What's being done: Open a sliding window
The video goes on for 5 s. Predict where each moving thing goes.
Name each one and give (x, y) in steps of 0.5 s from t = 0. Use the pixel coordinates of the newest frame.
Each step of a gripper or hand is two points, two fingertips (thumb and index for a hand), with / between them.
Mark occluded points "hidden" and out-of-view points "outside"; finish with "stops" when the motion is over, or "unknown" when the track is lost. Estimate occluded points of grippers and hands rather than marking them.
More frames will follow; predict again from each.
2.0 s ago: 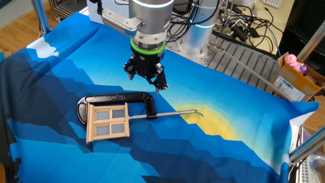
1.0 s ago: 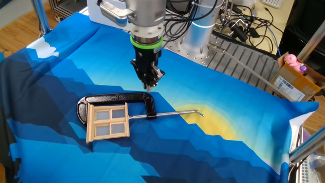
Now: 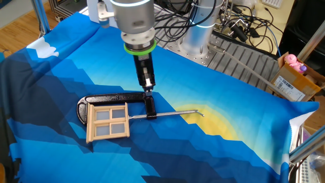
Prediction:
human hand: outside outside outside outside outside outside (291, 177)/(294, 168) outside outside (260, 182)/(257, 179) (258, 182)/(254, 179)
gripper: (149, 94)/(149, 94) (151, 98)/(151, 98) (150, 106)/(150, 106) (143, 117)/(143, 117) (140, 118)/(140, 118) (138, 119)/(138, 119) (136, 119)/(136, 119) (134, 120)/(134, 120) (132, 123)/(132, 123) (130, 125)/(130, 125) (127, 127)/(127, 127)

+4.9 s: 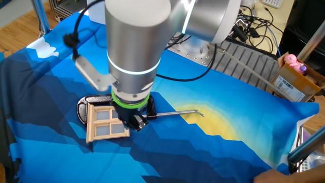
black C-clamp: (129, 106) (129, 106) (129, 106) (129, 106) (133, 106) (151, 106) (150, 106) (147, 106) (142, 106) stops
miniature wooden window frame: (108, 123) (108, 123) (108, 123) (108, 123) (112, 123) (132, 123) (130, 123) (127, 123) (121, 122) (118, 122) (118, 122)
wood-framed sliding window pane: (118, 129) (118, 129) (118, 129) (118, 129) (122, 129) (142, 129) (139, 129) (137, 129) (131, 129) (128, 129) (128, 129)
human hand: (257, 182)/(254, 179) (259, 182)/(255, 179) (248, 169)/(244, 168) (220, 136)/(215, 139) (200, 111)/(198, 115) (221, 109)/(214, 114) (221, 112)/(215, 114) (221, 117)/(217, 113) (217, 117)/(213, 113) (236, 149)/(232, 147) (257, 182)/(254, 180)
gripper: (128, 127)/(128, 127) (125, 127)/(125, 127) (114, 120)/(114, 120) (113, 119)/(113, 119) (113, 119)/(113, 119) (113, 119)/(113, 119) (114, 119)/(114, 119) (123, 117)/(123, 117) (124, 122)/(124, 122) (125, 124)/(125, 124) (125, 126)/(125, 126)

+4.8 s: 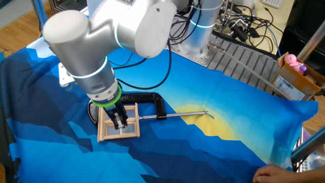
gripper: (125, 126)/(125, 126) (124, 127)/(124, 127) (124, 128)/(124, 128) (124, 127)/(124, 127) (124, 127)/(124, 127) (123, 128)/(123, 128) (123, 127)/(123, 127) (124, 127)/(124, 127) (123, 128)/(123, 128) (121, 129)/(121, 129) (117, 129)/(117, 129)

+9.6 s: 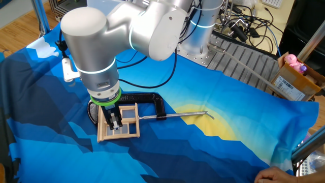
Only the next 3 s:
wood-framed sliding window pane: (121, 129) (119, 129) (116, 130) (115, 130) stops
gripper: (116, 129)/(116, 129) (115, 129)/(115, 129) (113, 129)/(113, 129) (110, 130)/(110, 130) (107, 130)/(107, 130) (107, 129)/(107, 129) (115, 129)/(115, 129)

